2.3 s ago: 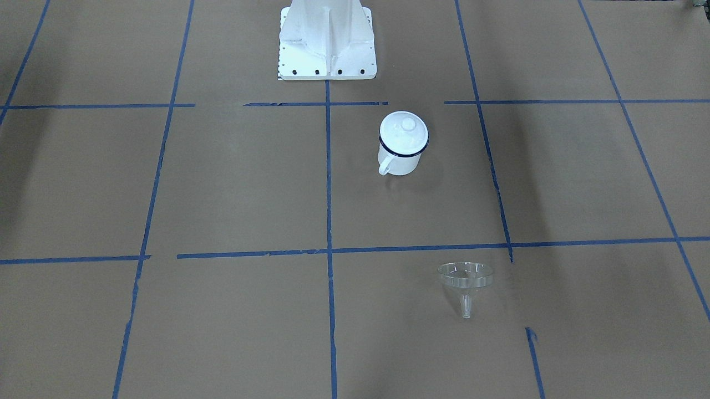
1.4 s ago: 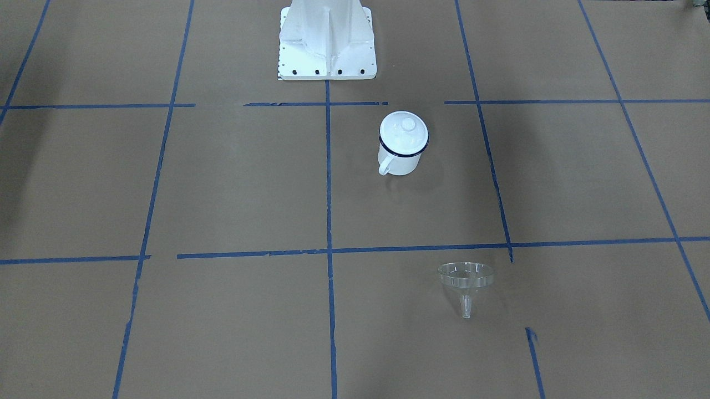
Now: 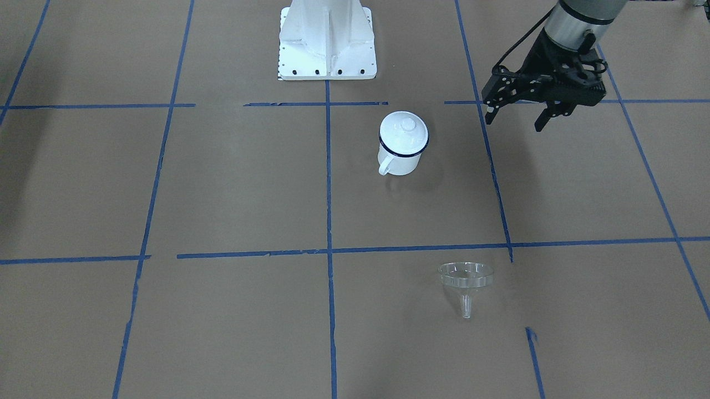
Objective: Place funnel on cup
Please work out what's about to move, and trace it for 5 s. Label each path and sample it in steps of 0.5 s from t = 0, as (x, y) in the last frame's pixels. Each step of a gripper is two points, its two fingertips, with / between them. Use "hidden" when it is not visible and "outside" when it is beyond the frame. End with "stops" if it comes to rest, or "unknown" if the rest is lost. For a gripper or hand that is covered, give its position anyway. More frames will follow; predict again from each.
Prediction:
white round lid: (404, 131) (404, 131) (404, 131) (404, 131) (404, 131) (403, 131) (408, 133) (430, 141) (453, 150) (465, 165) (471, 183)
robot's left gripper: (534, 130)/(488, 123) (472, 125)/(430, 118) (440, 119)/(401, 116) (427, 125)/(394, 124) (420, 127)/(398, 126) (419, 128)/(398, 127) (413, 124)/(398, 124) (439, 114)/(423, 113) (469, 137)/(453, 136) (477, 160)/(462, 160) (482, 177)/(468, 177)

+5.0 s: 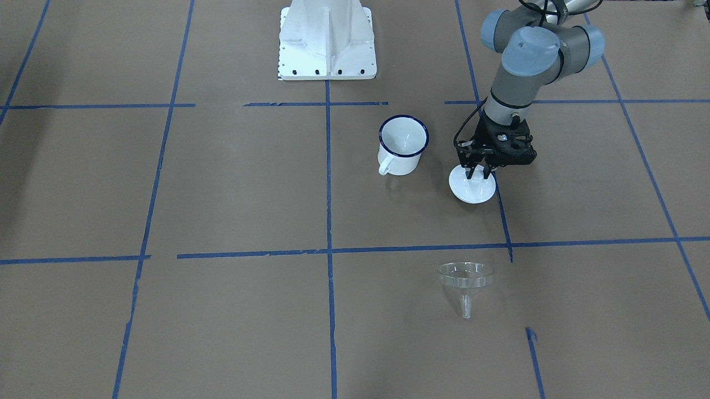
clear plastic funnel: (466, 283) (466, 283) (466, 283) (466, 283) (466, 283) (466, 282) (470, 275) (475, 277) (482, 251) (493, 197) (471, 166)
robot's left gripper: (482, 177)/(468, 177) (489, 179)/(462, 179) (498, 183)/(459, 185) (480, 200)/(450, 216) (454, 241)/(442, 268) (453, 257)/(444, 285) (458, 271)/(452, 289) (463, 288)/(463, 290) (467, 284)/(466, 285) (465, 215)/(464, 216) (450, 157)/(448, 158)

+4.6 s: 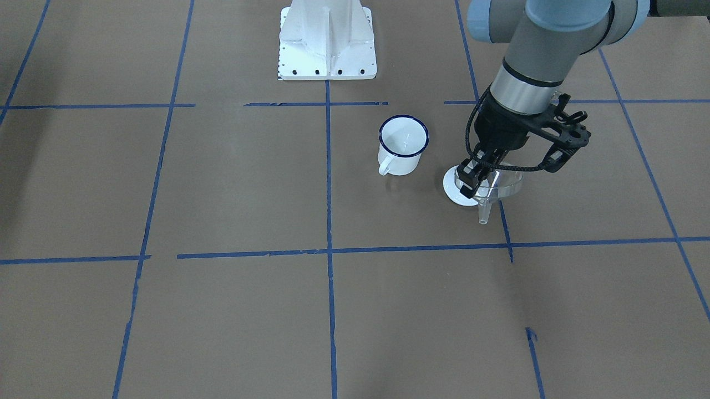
clear plastic funnel: (495, 186) (465, 160) (435, 135) (408, 113) (404, 123) (404, 127) stops
robot's left gripper: (467, 197)/(466, 198) (438, 148)/(437, 149) (401, 121)/(399, 122) (387, 116)/(385, 117) (383, 121)/(380, 122) (399, 118)/(370, 129) (429, 132)/(387, 138) (538, 185)/(487, 180) (709, 206)/(650, 199) outside outside

